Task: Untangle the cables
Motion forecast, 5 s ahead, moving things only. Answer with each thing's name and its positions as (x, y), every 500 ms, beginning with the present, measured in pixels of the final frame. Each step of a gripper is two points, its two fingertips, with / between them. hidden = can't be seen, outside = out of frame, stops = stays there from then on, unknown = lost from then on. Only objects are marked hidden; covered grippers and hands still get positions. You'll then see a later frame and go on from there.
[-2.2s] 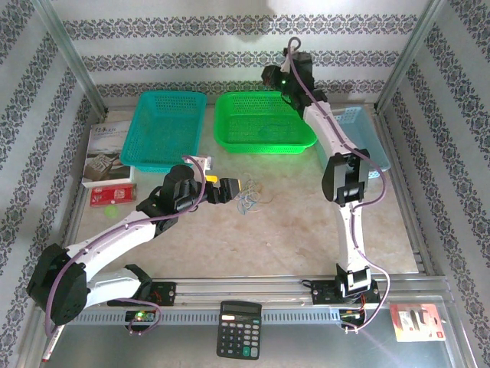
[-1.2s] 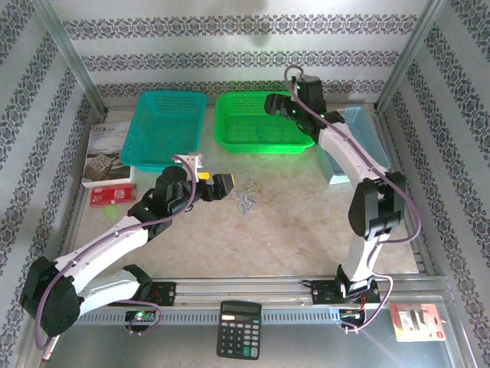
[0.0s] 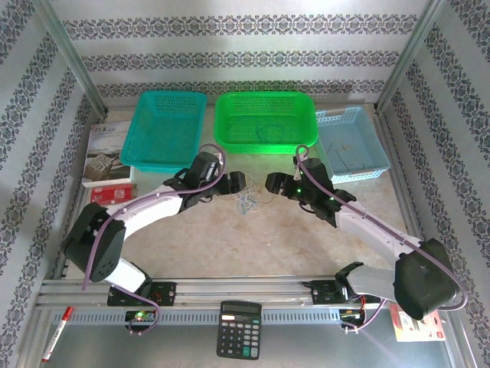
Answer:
white cable: (247, 195) (247, 195) (247, 195) (247, 195) (247, 194) (246, 190) (247, 182) (251, 169) (240, 149) (218, 136) (208, 120)
yellow cable: (257, 192) (257, 192) (257, 192) (257, 192) (257, 192) (255, 192) (252, 192) (249, 192) stops
robot's left gripper: (225, 183)/(243, 181) (231, 182)/(244, 177) (241, 172)/(251, 168) (244, 171)/(251, 168) (248, 170)/(248, 170) (251, 158)/(251, 158) (255, 150)/(255, 150) (259, 132)/(259, 132) (247, 92)/(247, 92) (195, 57)/(195, 57) (163, 19)/(163, 19)
robot's right gripper: (269, 180)/(287, 185) (275, 180)/(292, 187) (274, 180)/(290, 186) (273, 179)/(289, 185) (272, 179)/(288, 185) (255, 183)/(271, 184) (245, 177)/(261, 177) (247, 175)/(259, 176) (253, 185)/(265, 187) (254, 189)/(267, 192) (254, 189)/(269, 193)

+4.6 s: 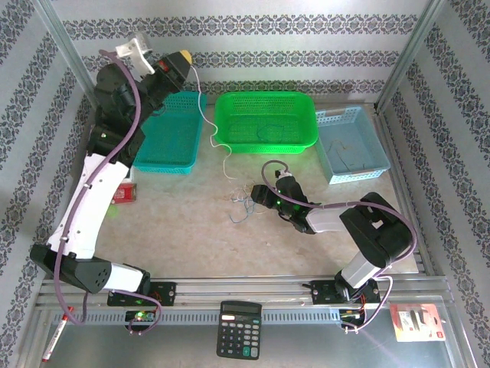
white cable: (214, 135) (207, 117) (206, 110) (204, 105) (203, 104) (205, 105) (211, 102) (208, 97) (203, 96) (205, 98) (198, 105)
white cable: (248, 203) (248, 203) (248, 203) (248, 203) (247, 202) (246, 200) (244, 199) (247, 197) (256, 198) (263, 198) (263, 198)
blue cable: (244, 211) (244, 211) (244, 211) (244, 211) (244, 211) (245, 210) (245, 208) (249, 204) (255, 201) (262, 199) (263, 199)
yellow cable: (247, 192) (247, 192) (246, 191) (245, 191) (244, 191) (242, 190) (241, 190) (246, 189) (258, 189) (266, 189) (265, 189)
robot's left gripper: (187, 54)/(187, 54) (161, 10)/(161, 10) outside outside outside outside outside outside outside outside outside
robot's right gripper: (254, 190)/(267, 193) (255, 189)/(270, 194) (255, 187)/(271, 193) (259, 186)/(274, 194) (262, 180)/(278, 184) (234, 170)/(253, 168) (239, 166)/(253, 167) (270, 174)/(288, 181) (276, 172)/(292, 182) (289, 181)/(290, 181) (278, 171)/(290, 180)

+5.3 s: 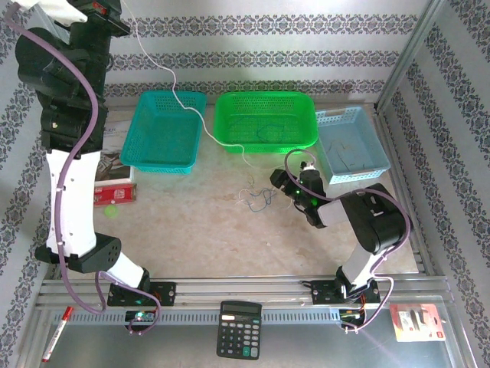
white cable: (192, 110) (192, 111) (193, 112) (195, 111) (196, 112) (213, 109) (227, 117) (234, 135) (238, 147) (240, 151) (241, 151)
white cable: (262, 198) (256, 196) (253, 196) (253, 196) (253, 196) (253, 196) (248, 196) (240, 196) stops
white cable: (247, 196) (246, 197) (245, 197) (245, 197) (245, 197) (244, 197) (240, 197) (233, 197) stops
blue cable: (262, 199) (262, 200) (263, 202) (263, 202) (263, 202) (263, 202) (257, 202) (247, 202) (243, 202) stops
yellow cable: (264, 189) (258, 187) (254, 187) (254, 187) (254, 187) (253, 186) (251, 184) (247, 182) stops
robot's left gripper: outside outside outside outside outside outside (178, 32)/(178, 32) (182, 87)/(182, 87) (209, 134)/(209, 134) (230, 161)/(231, 162) (232, 164)/(235, 166)
robot's right gripper: (274, 173)/(287, 181) (269, 166)/(283, 170) (266, 179)/(284, 182) (232, 165)/(250, 161) (212, 157)/(230, 150) (223, 144)/(223, 144) (225, 111)/(225, 111) (244, 131)/(244, 131) (242, 140)/(242, 140) (238, 140)/(238, 140) (236, 141)/(236, 141)

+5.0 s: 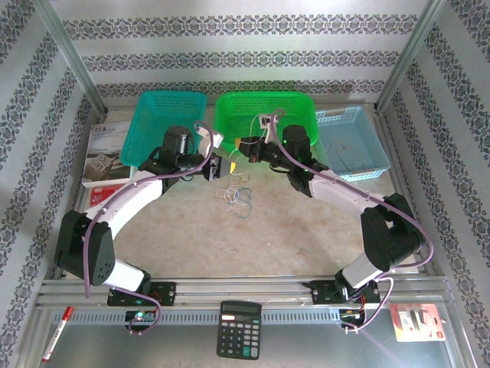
white cable: (241, 151) (240, 151) (240, 151) (238, 150) (237, 149) (241, 144) (240, 136) (220, 110) (200, 83) (187, 79) (183, 107)
yellow cable: (246, 182) (246, 182) (246, 182) (246, 182) (246, 182) (247, 181) (249, 180) (251, 181) (254, 182) stops
robot's left gripper: (232, 164)/(235, 166) (230, 161)/(236, 165) (218, 157)/(230, 167) (221, 156)/(234, 169) (230, 158)/(240, 167) (235, 158)/(235, 159) (236, 131)/(236, 131) (238, 118)/(238, 118) (218, 85)/(218, 85) (167, 77)/(167, 77) (158, 120)/(165, 118)
robot's right gripper: (236, 141)/(236, 141) (232, 144)/(232, 144) (232, 144)/(232, 144) (230, 143)/(230, 143) (227, 144)/(227, 144) (226, 144)/(231, 143) (245, 161)/(258, 160) (232, 177)/(240, 176) (254, 187)/(255, 187) stops

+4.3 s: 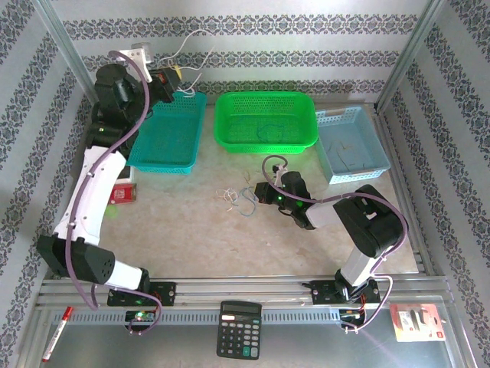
white cable: (188, 67) (185, 96) (181, 125) (179, 142) stops
robot's left gripper: (177, 69)/(177, 69) (162, 105)/(162, 105) (151, 125)/(175, 119) (165, 127)/(189, 122) (201, 172)/(223, 170) (232, 197)/(251, 196) (239, 199)/(254, 199) (244, 199)/(251, 199) (249, 197)/(249, 197) (240, 193)/(255, 193) (243, 198)/(255, 198)
robot's right gripper: (255, 187)/(255, 187) (252, 187)/(253, 187) (251, 184)/(253, 185) (249, 178)/(258, 179) (261, 177)/(272, 177) (270, 190)/(283, 192) stops

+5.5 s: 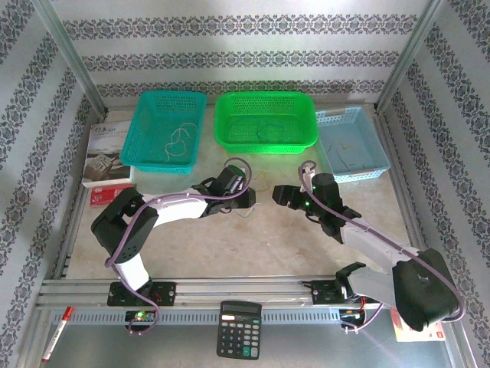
white cable: (242, 199) (245, 196) (252, 173) (253, 151) (213, 125) (173, 100) (158, 99) (159, 114) (161, 122) (164, 131) (165, 138)
robot's left gripper: (249, 198)/(253, 198) (251, 189)/(251, 189) (256, 153)/(256, 153) (263, 124)/(263, 124) (238, 70)/(238, 70) (180, 27)/(180, 27) (135, 33)/(135, 33) (143, 70)/(143, 70) (139, 90)/(165, 81) (150, 118)/(174, 109) (180, 161)/(203, 155)
robot's right gripper: (273, 189)/(285, 191) (273, 190)/(285, 191) (259, 184)/(272, 182) (251, 178)/(264, 176) (250, 182)/(264, 182) (249, 183)/(262, 184) (249, 181)/(262, 182) (254, 180)/(267, 180) (257, 185)/(271, 185) (253, 188)/(266, 188) (252, 198)/(261, 198)

